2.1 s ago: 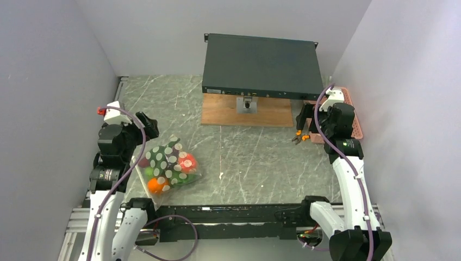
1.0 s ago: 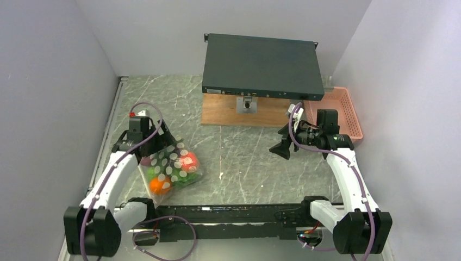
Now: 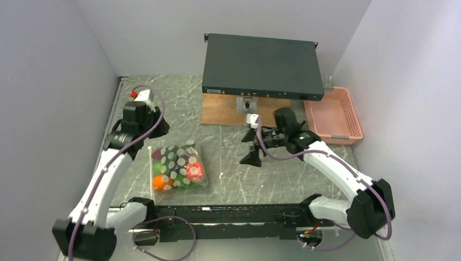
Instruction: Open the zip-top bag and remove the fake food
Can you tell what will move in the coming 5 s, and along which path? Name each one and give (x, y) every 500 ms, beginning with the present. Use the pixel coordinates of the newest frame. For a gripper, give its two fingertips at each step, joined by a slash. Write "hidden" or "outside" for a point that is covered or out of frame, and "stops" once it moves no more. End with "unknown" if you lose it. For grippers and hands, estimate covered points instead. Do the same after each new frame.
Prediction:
polka-dot zip-top bag: (177, 168) (177, 168) (178, 168) (198, 159) (218, 149) (224, 147) (226, 147) (225, 146) (225, 146) (225, 146) (221, 144)
bumpy green fake fruit: (160, 169) (160, 169) (160, 169) (181, 157) (203, 146) (210, 142) (212, 142) (214, 139) (213, 141) (215, 141) (214, 137)
fake orange: (163, 183) (163, 183) (164, 182) (183, 171) (202, 159) (209, 156) (210, 155) (210, 153) (209, 156) (210, 156) (206, 151)
purple fake vegetable: (157, 154) (157, 154) (157, 154) (180, 144) (203, 133) (210, 130) (212, 129) (216, 126) (215, 128) (216, 129) (215, 123)
robot's left gripper: (163, 127)/(169, 126) (150, 146)/(161, 140) (144, 153)/(159, 146) (148, 161)/(165, 152) (179, 167)/(189, 155) (191, 162)/(199, 154) (201, 147)/(203, 143) (206, 140)/(208, 138) (202, 143)/(206, 139) (208, 142)/(209, 141) (206, 132)/(206, 132)
robot's right gripper: (240, 162)/(242, 142) (196, 163)/(207, 150) (189, 165)/(198, 160) (213, 146)/(214, 146) (238, 147)/(238, 147) (242, 148)/(242, 148) (244, 149)/(244, 149) (243, 152)/(243, 152) (243, 153)/(243, 153) (242, 154)/(242, 154) (244, 161)/(247, 156)

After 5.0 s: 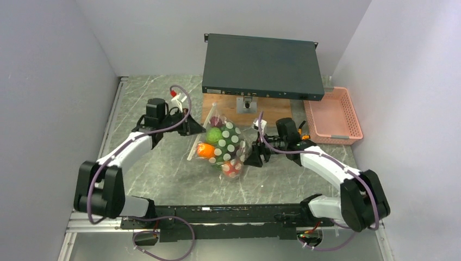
polka-dot zip-top bag: (220, 144) (210, 150) (211, 154) (216, 153) (221, 152) (222, 150) (226, 149) (231, 148) (233, 152) stops
bumpy green fake fruit: (214, 136) (207, 142) (209, 148) (214, 147) (219, 146) (220, 145) (221, 146) (223, 147) (223, 152) stops
fake orange: (205, 151) (195, 154) (191, 157) (196, 158) (201, 157) (202, 157) (204, 156) (207, 157) (208, 160) (208, 159) (213, 163)
purple fake vegetable: (215, 122) (212, 129) (222, 136) (226, 134) (231, 132) (231, 131) (231, 132) (230, 134) (231, 140) stops
robot's left gripper: (205, 130)/(205, 130) (201, 139)/(201, 139) (207, 138)/(207, 138) (210, 138)/(210, 138) (214, 138)/(214, 138) (215, 137)/(215, 137) (215, 137)/(215, 137) (210, 125)/(215, 139) (232, 113)/(237, 133) (244, 122)/(245, 127) (235, 123)/(235, 123)
robot's right gripper: (244, 162)/(248, 154) (244, 158)/(244, 141) (238, 143)/(238, 123) (237, 143)/(237, 124) (236, 139)/(236, 119) (237, 135)/(236, 121) (236, 127)/(236, 127) (236, 128)/(236, 128) (235, 134)/(235, 134) stops

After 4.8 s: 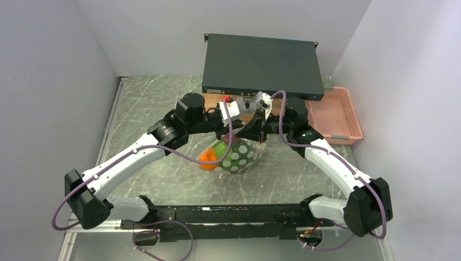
bumpy green fake fruit: (223, 151) (233, 156) (229, 156) (228, 154) (229, 155) (232, 151) (227, 146) stops
fake orange: (208, 160) (223, 169) (218, 167) (217, 165) (216, 165) (221, 163) (211, 152) stops
purple fake vegetable: (230, 138) (233, 141) (233, 141) (234, 141) (235, 142) (238, 136) (238, 133) (240, 134) (241, 136) stops
robot's left gripper: (242, 123)/(242, 124) (231, 127)/(231, 127) (232, 130)/(232, 130) (235, 129)/(235, 130) (236, 130)/(236, 130) (232, 127)/(232, 127) (222, 133)/(222, 133) (214, 139)/(214, 139) (207, 142)/(207, 142) stops
robot's right gripper: (236, 134)/(236, 134) (237, 134)/(237, 134) (240, 145)/(238, 128) (240, 141)/(237, 123) (238, 136)/(238, 136) (241, 126)/(241, 126) (246, 122)/(246, 122) (249, 126)/(249, 125) (251, 128)/(251, 127) stops

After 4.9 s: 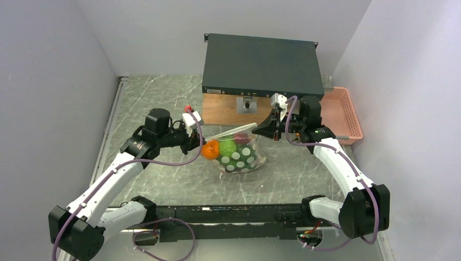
polka-dot zip-top bag: (235, 150) (234, 152) (234, 153) (233, 153) (233, 152) (233, 152) (231, 152) (227, 155) stops
fake orange: (210, 150) (210, 149) (210, 150) (210, 148) (210, 146) (210, 143) (210, 143) (205, 150) (203, 152) stops
robot's left gripper: (205, 141)/(205, 141) (205, 140)/(205, 140) (203, 141)/(203, 141) (199, 142)/(199, 142) (192, 144)/(192, 144) (199, 115)/(208, 130) (218, 110)/(226, 123) (218, 118)/(224, 133) (220, 126)/(223, 140) (220, 133)/(221, 139) (218, 138)/(218, 138)
robot's right gripper: (252, 131)/(252, 131) (253, 134)/(253, 134) (255, 135)/(255, 135) (255, 135)/(255, 135) (255, 135)/(255, 135) (255, 135)/(255, 135) (254, 137)/(254, 137) (247, 139)/(247, 139) (245, 140)/(245, 140) stops

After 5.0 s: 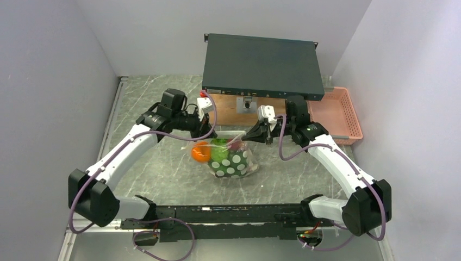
polka-dot zip-top bag: (226, 154) (207, 147) (205, 143) (210, 144) stops
bumpy green fake fruit: (220, 151) (206, 149) (206, 149) (211, 149) (215, 150) (217, 151) (219, 152) (219, 151) (219, 150) (217, 149) (216, 146)
fake orange: (201, 151) (189, 148) (190, 147) (195, 149) (198, 151) stops
purple fake vegetable: (236, 145) (219, 142) (218, 140) (223, 142) hidden hidden hidden hidden hidden hidden hidden
robot's left gripper: (216, 136)/(216, 136) (205, 127)/(205, 127) (210, 124)/(210, 124) (216, 126)/(216, 126) (218, 127)/(218, 127) (222, 129)/(222, 129) (223, 129)/(223, 129) (222, 129)/(222, 129) (222, 130)/(222, 130) (223, 133)/(223, 133) (217, 131)/(217, 131)
robot's right gripper: (242, 139)/(242, 138) (239, 134)/(239, 121) (225, 151)/(222, 140) (219, 149)/(217, 140) (219, 157)/(216, 141) (219, 161)/(213, 143) (219, 162)/(213, 144) (221, 161)/(214, 142) (221, 160)/(214, 143) (221, 158)/(217, 147) (219, 150)/(217, 137)

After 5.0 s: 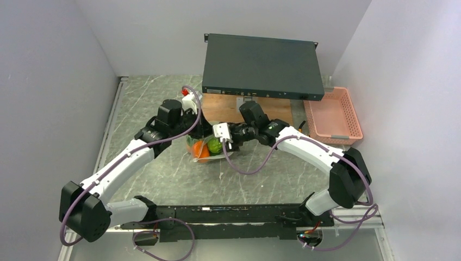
bumpy green fake fruit: (215, 146) (218, 141) (224, 141) (242, 138) (268, 136) (296, 128) (313, 122) (324, 116) (326, 120) (332, 129) hidden
robot's left gripper: (216, 130)/(216, 130) (212, 126)/(212, 126) stops
robot's right gripper: (219, 149)/(217, 136) (220, 147)/(218, 134) (227, 146)/(224, 134) (244, 144)/(243, 132) (268, 141)/(272, 132) (296, 128)/(304, 125) (313, 119)/(322, 120) (323, 115)/(333, 120) (323, 117)/(335, 122) (320, 117)/(337, 122) (290, 138)/(300, 128)

